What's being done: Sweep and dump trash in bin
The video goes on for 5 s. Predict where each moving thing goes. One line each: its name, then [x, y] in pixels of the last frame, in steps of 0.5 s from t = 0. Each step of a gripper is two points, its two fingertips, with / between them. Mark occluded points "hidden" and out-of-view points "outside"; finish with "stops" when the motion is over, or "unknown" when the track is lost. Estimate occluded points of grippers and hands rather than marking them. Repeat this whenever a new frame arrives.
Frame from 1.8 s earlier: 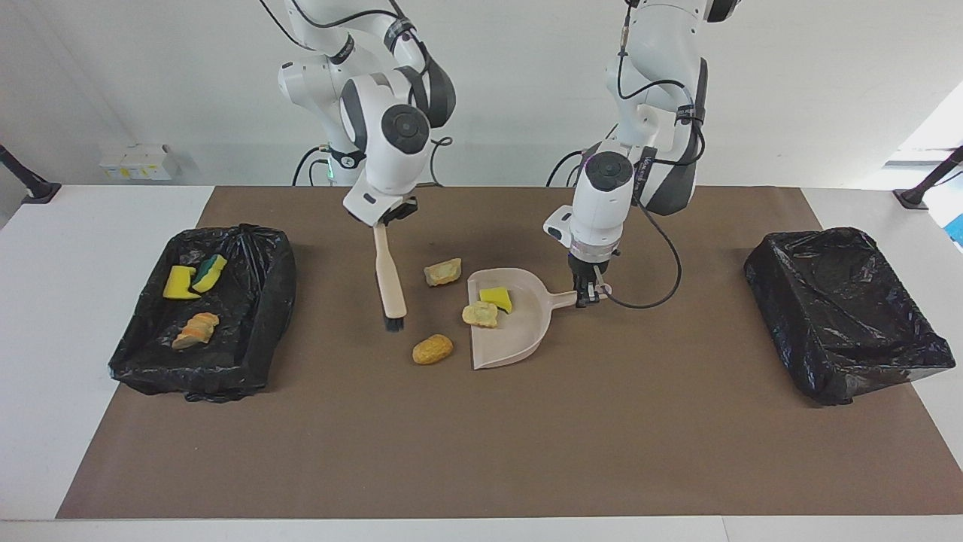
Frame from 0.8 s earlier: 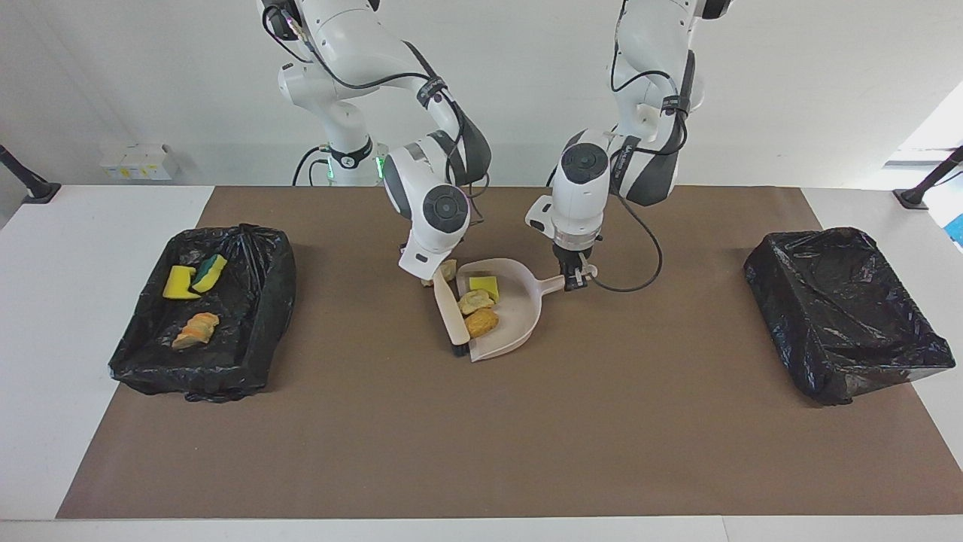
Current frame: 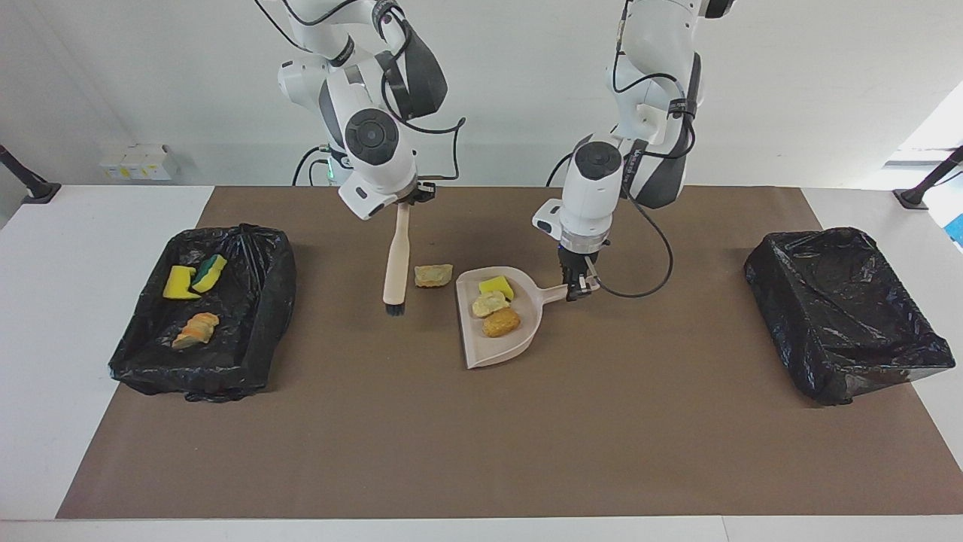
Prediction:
beige hand brush: [397, 257] [390, 255] [414, 256] [450, 251] [458, 242] [440, 231] [452, 224] [486, 227] stops
pale pink dustpan: [504, 313] [522, 279] [511, 271] [505, 272] [506, 278] [523, 282] [577, 282] [681, 277] [786, 249] [863, 251] [884, 271]
yellow sponge piece: [497, 286] [515, 252] [505, 247] [501, 249] [500, 257] [517, 258] [569, 255] [669, 246] [764, 221] [835, 221] [853, 243]
pale bread chunk: [489, 303] [509, 270] [498, 263] [509, 263] [515, 269] [534, 272] [590, 272] [693, 267] [793, 239] [869, 234] [883, 258]
crusty bread piece: [433, 275] [433, 275] [442, 274] [474, 276] [493, 281] [514, 284] [568, 285] [672, 279] [775, 253] [854, 254] [868, 279]
golden brown potato: [501, 322] [521, 290] [510, 281] [508, 284] [510, 296] [529, 303] [587, 306] [695, 304] [805, 275] [893, 273] [891, 301]
robot's left gripper: [566, 289]/[570, 300] [591, 256]/[594, 267] [571, 245]/[574, 256] [561, 248]/[564, 258] [559, 259]/[562, 269] [581, 267]/[585, 277] [634, 256]/[638, 269] [758, 258]/[764, 271] [862, 224]/[872, 236] [940, 207]/[954, 219] outside
robot's right gripper: [400, 202]/[412, 202] [392, 204]/[403, 205] [414, 208]/[424, 209] [443, 207]/[453, 205] [453, 198]/[463, 196] [421, 179]/[432, 177] [438, 171]/[449, 170] [484, 184]/[495, 184] [490, 188]/[500, 187] [487, 189]/[499, 188] [481, 197]/[514, 195]

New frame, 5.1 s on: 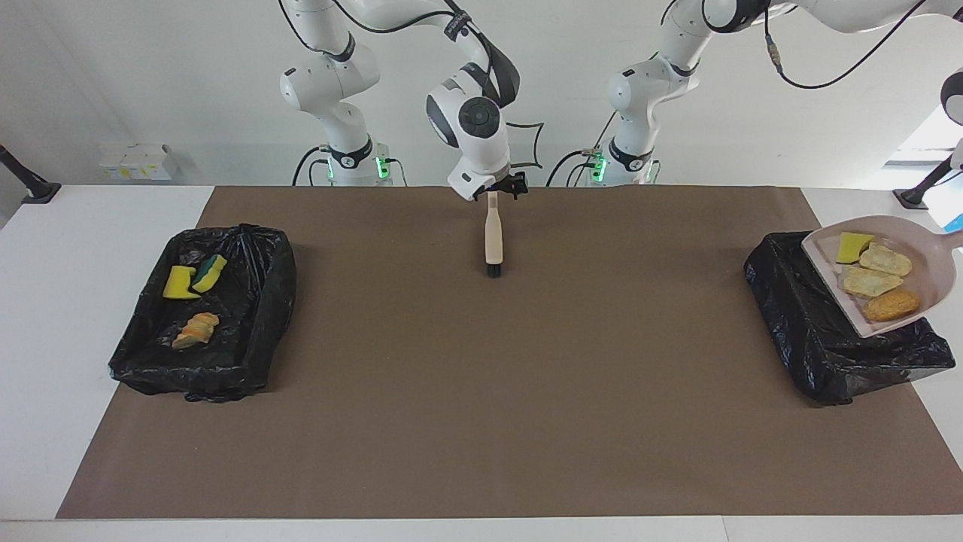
pale pink dustpan: [886, 273] [924, 274] [941, 250] [899, 266] [827, 286] [756, 313] [667, 341] [556, 352] [505, 355] [497, 355] [497, 355]
yellow sponge piece: [855, 245] [843, 279] [844, 288] stops
pale bread chunk: [885, 260] [848, 300] [888, 331] [879, 330] hidden [879, 327] stops
crusty bread piece: [870, 282] [825, 310] [822, 312] [822, 312] hidden hidden [822, 312] stops
golden brown potato: [891, 304] [863, 328] [846, 351] stops
robot's left gripper: outside outside outside outside [868, 206]/[888, 212] [749, 236]/[766, 236] [640, 265]/[655, 264] [523, 292]/[537, 292] [484, 298]/[504, 298] [523, 299]/[566, 294] [634, 303]/[678, 295]
robot's right gripper: [477, 200]/[513, 199] [408, 246]/[448, 250] [356, 263]/[400, 270] [261, 238]/[311, 248] [191, 178]/[243, 186] [205, 178]/[257, 184] stops

